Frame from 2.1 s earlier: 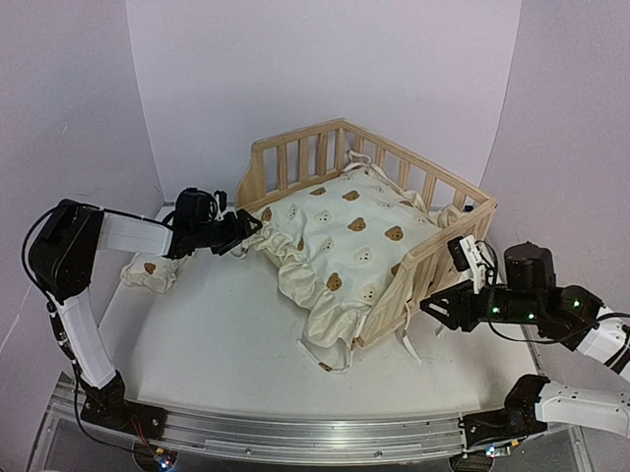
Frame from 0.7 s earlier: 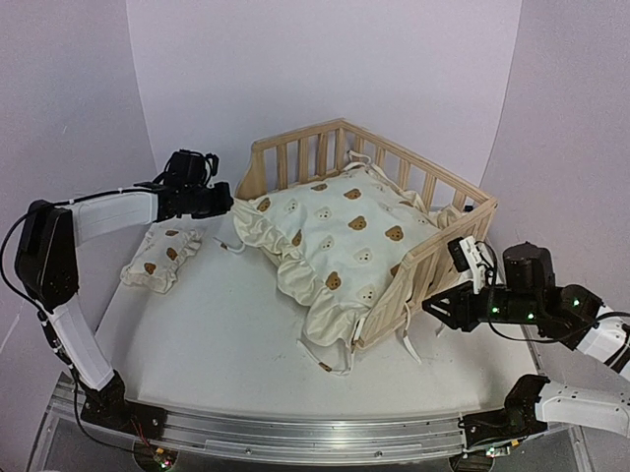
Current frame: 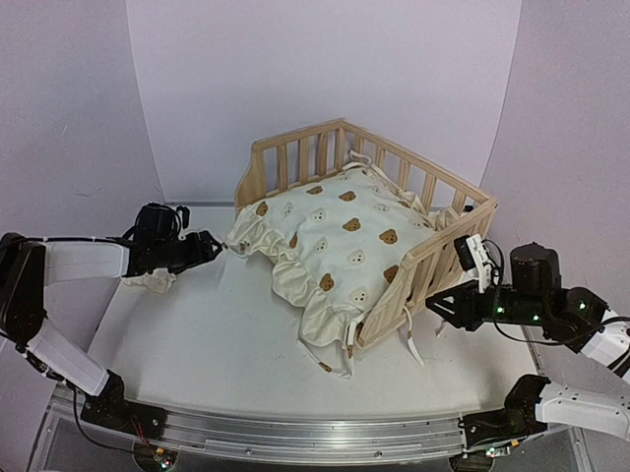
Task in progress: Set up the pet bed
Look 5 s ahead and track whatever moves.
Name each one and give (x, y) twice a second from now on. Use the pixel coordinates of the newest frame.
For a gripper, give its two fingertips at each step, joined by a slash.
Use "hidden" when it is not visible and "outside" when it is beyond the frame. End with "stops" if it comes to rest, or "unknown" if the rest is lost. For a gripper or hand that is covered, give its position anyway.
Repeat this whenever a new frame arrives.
wooden pet bed frame: (366, 233) (366, 233) (366, 233) (366, 233) (366, 233) (366, 233) (366, 233) (361, 232) (350, 230) stops
large bear-print cushion with ties: (337, 249) (338, 249) (338, 249) (339, 251) (338, 251) (338, 251) (337, 251) (328, 248) (310, 243) stops
robot's left gripper: (196, 258)/(220, 248) (245, 259)/(255, 244) (257, 242)/(257, 241) (243, 231)/(243, 230) (214, 264)/(239, 252) (274, 282)/(284, 274) (262, 274)/(268, 271) (233, 281)/(257, 276) (262, 325)/(284, 330) (265, 342)/(287, 347) (268, 358)/(287, 363)
robot's right gripper: (426, 303)/(434, 299) (427, 299)/(434, 295) (429, 294)/(435, 290) (429, 295)/(435, 292) (425, 297)/(431, 294) (427, 296)/(433, 293) (412, 317)/(418, 314) (391, 295)/(396, 292) (372, 290)/(384, 282) (392, 324)/(407, 313) (362, 379)/(377, 362)

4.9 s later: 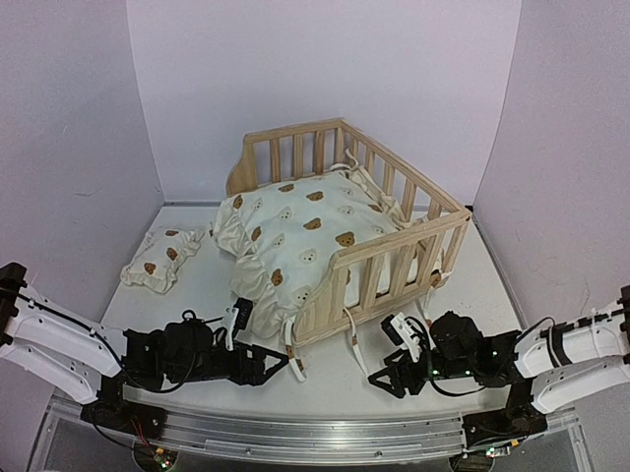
robot's left gripper: (265, 354)/(287, 359) (269, 360)/(289, 363) (294, 358)/(312, 361) (320, 354)/(336, 354) (330, 359)/(335, 358) (322, 347)/(323, 347) (309, 343)/(310, 343) (302, 339)/(302, 339) (294, 334)/(295, 334) (294, 334)/(294, 335) (298, 339)/(299, 339)
robot's right gripper: (370, 379)/(385, 362) (351, 372)/(371, 357) (352, 367)/(352, 366) (339, 376)/(340, 376) (322, 400)/(322, 400) (318, 398)/(325, 382) (304, 403)/(317, 377) (268, 393)/(285, 364) (267, 379)/(279, 362) (270, 370)/(277, 361) (307, 373)/(307, 373)

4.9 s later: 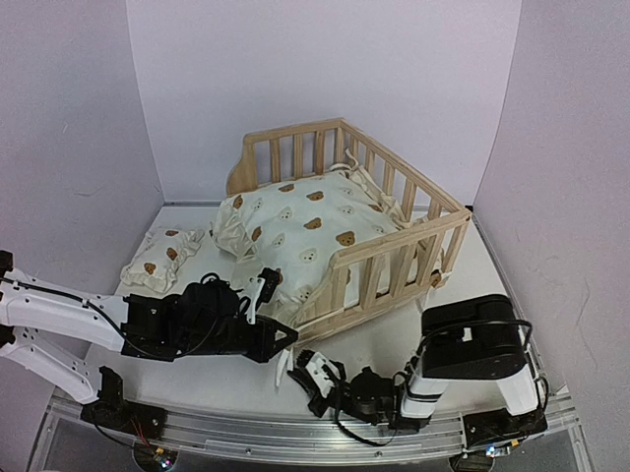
robot's left gripper: (295, 336)/(295, 336) (303, 355)/(304, 355) (309, 356)/(310, 356) (309, 356)/(309, 357) (309, 357)/(309, 357) (308, 358)/(309, 358) (309, 360)/(309, 361) (309, 361)/(309, 362) (308, 359)/(308, 360) (293, 360)/(293, 360) (292, 350)/(292, 350)
robot's right gripper: (289, 372)/(289, 371) (330, 359)/(330, 359) (345, 373)/(346, 372) (348, 401)/(367, 382) (351, 400)/(366, 383) (347, 386)/(347, 385) (329, 347)/(329, 347) (316, 324)/(316, 323) (313, 331)/(313, 331) (321, 340)/(320, 340) (329, 339)/(329, 339)

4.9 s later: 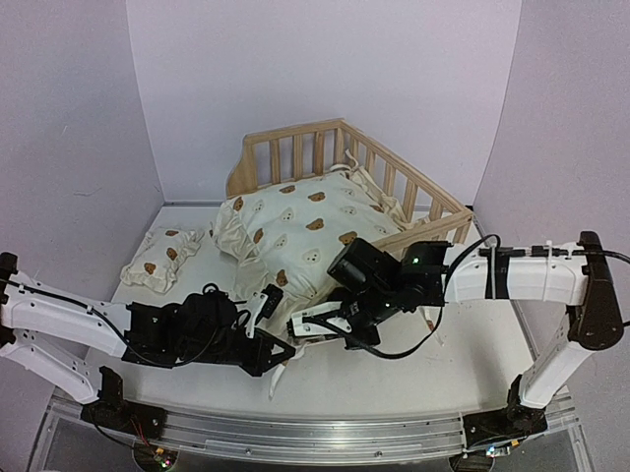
large bear-print cushion with ties: (311, 245) (309, 244) (304, 240) (302, 238) stops
robot's left gripper: (292, 351)/(292, 352) (288, 337)/(288, 337) (276, 330)/(280, 331) (236, 326)/(254, 326) (239, 335)/(256, 332) (258, 349)/(271, 346) (269, 345)/(277, 343) (275, 340)/(285, 338) (280, 345)/(280, 345) (275, 346)/(277, 344) (271, 348)/(286, 347)
robot's right gripper: (329, 338)/(329, 337) (317, 345)/(317, 344) (290, 343)/(290, 342) (279, 339)/(279, 338) (294, 333)/(294, 332) (296, 332)/(296, 331) (298, 332)/(298, 331) (300, 330)/(300, 329) (308, 327)/(309, 326) (307, 331)/(307, 331) (307, 332)/(307, 331)

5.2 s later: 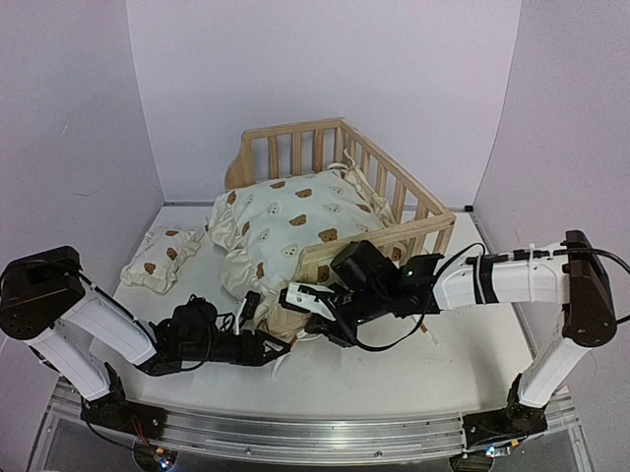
robot's left gripper: (277, 348)/(289, 348) (286, 348)/(287, 348) (286, 347)/(286, 347) (288, 351)/(288, 351) (288, 348)/(289, 348) (288, 344)/(288, 344) (287, 342)/(288, 342) stops
robot's right gripper: (307, 331)/(307, 331) (307, 331)/(307, 330) (300, 326)/(300, 325) (295, 327)/(296, 324) (289, 333)/(292, 323) (317, 318)/(334, 292) (338, 371)/(351, 342) (301, 352)/(316, 327) (292, 344)/(305, 325) (298, 347)/(312, 327) (295, 341)/(306, 327)

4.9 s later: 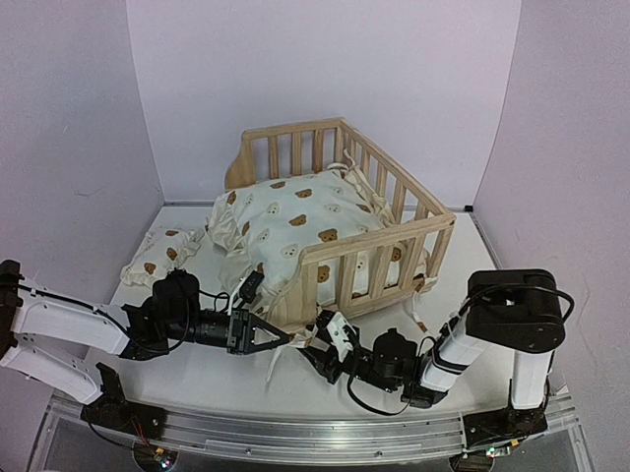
robot's left gripper: (287, 338)/(287, 337) (286, 336)/(286, 336) (275, 354)/(285, 355) (279, 365)/(279, 365) (260, 349)/(260, 349) (256, 339)/(257, 339) (244, 342)/(245, 342) (234, 331)/(234, 331) (238, 335)/(238, 334) (198, 342)/(230, 328) (190, 236)/(224, 224)
robot's right gripper: (295, 344)/(307, 329) (302, 340)/(302, 339) (304, 360)/(305, 359) (307, 362)/(308, 361) (300, 355)/(301, 354) (326, 354)/(327, 353) (355, 358)/(355, 357) (381, 317)/(382, 317) (389, 313)/(389, 313) (435, 276)/(471, 282) (418, 218)/(459, 224)

